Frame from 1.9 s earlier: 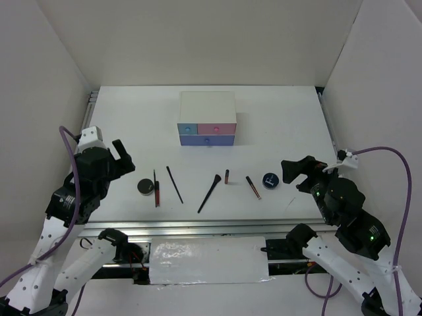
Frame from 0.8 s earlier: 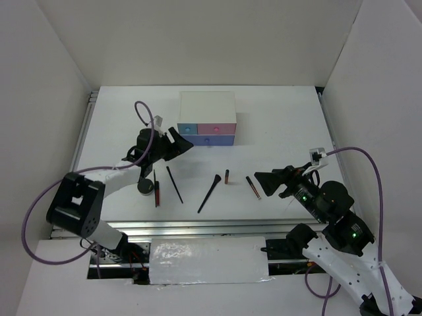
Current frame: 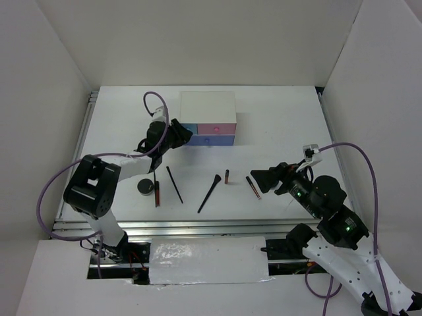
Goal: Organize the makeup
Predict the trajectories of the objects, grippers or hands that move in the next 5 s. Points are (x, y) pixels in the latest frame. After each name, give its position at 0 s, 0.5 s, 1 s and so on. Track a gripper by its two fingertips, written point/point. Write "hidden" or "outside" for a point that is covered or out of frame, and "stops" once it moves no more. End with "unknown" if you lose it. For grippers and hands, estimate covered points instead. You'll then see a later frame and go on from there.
small light blue drawer: (187, 129) (187, 129) (188, 128) (189, 128) (189, 132) (189, 135) stops
robot's left gripper: (183, 135)/(191, 132) (185, 132)/(193, 130) (186, 130)/(191, 128) (187, 131)/(192, 129) (187, 138)/(192, 136) (187, 146)/(192, 144) (187, 149)/(192, 147) (183, 153)/(198, 149) (184, 160)/(203, 155) (204, 171)/(224, 173) (213, 171)/(232, 175)
robot's right gripper: (251, 169)/(269, 166) (249, 169)/(267, 166) (248, 169)/(266, 167) (248, 169)/(266, 167) (248, 170)/(265, 167) (247, 171)/(264, 168) (247, 172)/(264, 168) (245, 173)/(262, 170) (243, 172)/(260, 169) (248, 171)/(265, 168) (249, 173)/(266, 169)

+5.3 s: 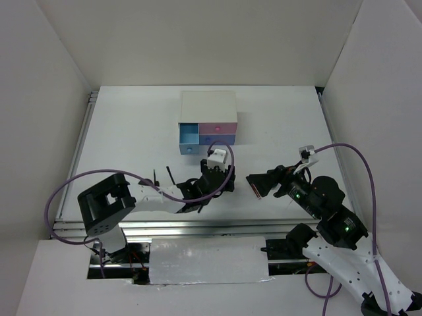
short orange lipstick with black cap: hidden hidden hidden hidden (194, 109) (190, 126) (190, 135) (195, 137) stops
robot's left gripper: (217, 171)/(235, 175) (225, 171)/(233, 173) (230, 168)/(234, 169) (223, 115)/(228, 116) (190, 101)/(195, 101) (188, 116)/(192, 116) (189, 125)/(194, 125) (190, 132)/(198, 133) (182, 126)/(204, 128) (207, 138)/(232, 140) (239, 174)/(260, 175)
robot's right gripper: (249, 173)/(267, 169) (250, 173)/(268, 169) (251, 173)/(269, 169) (252, 173)/(269, 169) (252, 173)/(269, 169) (252, 173)/(269, 169) (252, 174)/(269, 169) (251, 174)/(269, 170) (252, 174)/(269, 170) (260, 166)/(279, 168) (290, 161)/(306, 171)

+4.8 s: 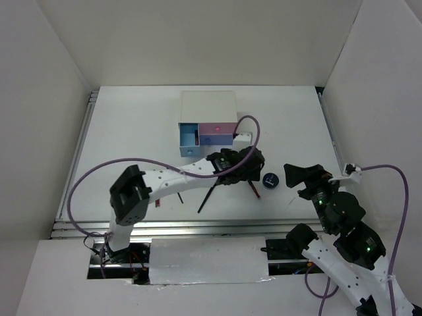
slim reddish-brown lip gloss tube: (253, 188) (253, 188) (253, 188) (245, 191) (243, 183) hidden hidden hidden hidden (189, 138) (189, 138)
robot's left gripper: (232, 169)/(254, 171) (241, 175)/(260, 175) (239, 180)/(253, 179) (240, 179)/(244, 179) (240, 174)/(244, 174) (229, 128)/(234, 129) (191, 99)/(196, 99) (187, 110)/(191, 110) (187, 113)/(191, 113) (176, 114)/(199, 113) (152, 142)/(170, 135)
robot's right gripper: (285, 162)/(302, 171) (293, 166)/(309, 174) (292, 170)/(308, 176) (292, 172)/(308, 176) (292, 172)/(308, 176) (292, 172)/(307, 176) (290, 172)/(306, 176) (288, 171)/(304, 175) (287, 171)/(303, 175) (287, 171)/(303, 175) (273, 171)/(289, 173)

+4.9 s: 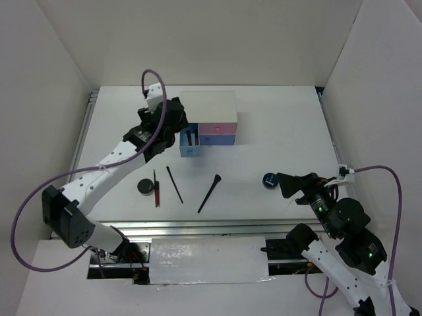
red lip gloss with black cap: (157, 194) (157, 194) (157, 194) (158, 194) (160, 194) (160, 193) (161, 193) (162, 192) (164, 192) stops
robot's left gripper: (158, 123)/(180, 116) (149, 184)/(162, 179) (151, 195)/(162, 192) (155, 195)/(162, 192) (155, 196)/(165, 193) (156, 196)/(165, 193) (157, 195)/(165, 193) (159, 194)/(165, 192) (159, 194)/(166, 192) (161, 193)/(168, 191) (165, 191)/(170, 190)
robot's right gripper: (277, 171)/(294, 174) (265, 173)/(282, 174) (262, 172)/(279, 173) stops

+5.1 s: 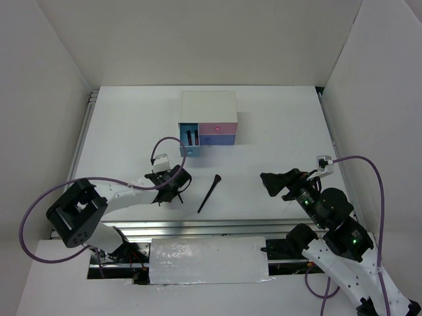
small light blue drawer: (190, 140) (190, 140) (190, 140) (190, 140) (190, 140) (190, 140) (190, 140) (190, 140) (190, 140) (187, 136) (189, 129)
red lip gloss with black cap: (166, 190) (167, 192) hidden hidden hidden hidden (184, 138) (184, 138) (184, 138) (182, 131) hidden
robot's left gripper: (165, 191)/(170, 190) (165, 193)/(170, 192) (176, 157)/(181, 156) (191, 115)/(196, 116) (188, 125)/(193, 125) (187, 129)/(192, 129) (169, 120)/(192, 117) (134, 149)/(159, 141) (132, 168)/(158, 165) (134, 169)/(159, 166) (136, 169)/(161, 167)
robot's right gripper: (261, 171)/(277, 172) (261, 171)/(278, 172) (262, 170)/(279, 172) (263, 169)/(280, 171) (263, 169)/(280, 171) (262, 170)/(280, 171) (257, 167)/(270, 168) (210, 169)/(210, 169) (190, 158)/(190, 158) (181, 143)/(181, 143) (185, 131)/(185, 131)

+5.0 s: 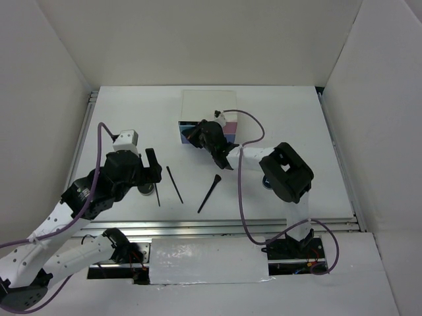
robot's left gripper: (136, 169)/(161, 167) (136, 169)/(161, 167) (136, 169)/(161, 167) (141, 175)/(167, 177) (131, 173)/(157, 172) (133, 174)/(159, 172) stops
robot's right gripper: (185, 131)/(185, 131) (187, 123)/(187, 123) (193, 135)/(201, 139) (215, 128)/(223, 132) (215, 126)/(220, 129) (216, 123)/(220, 126) (217, 121)/(221, 124) (219, 123)/(221, 124) (219, 131)/(221, 132) (218, 141)/(220, 143) (214, 141)/(223, 149)

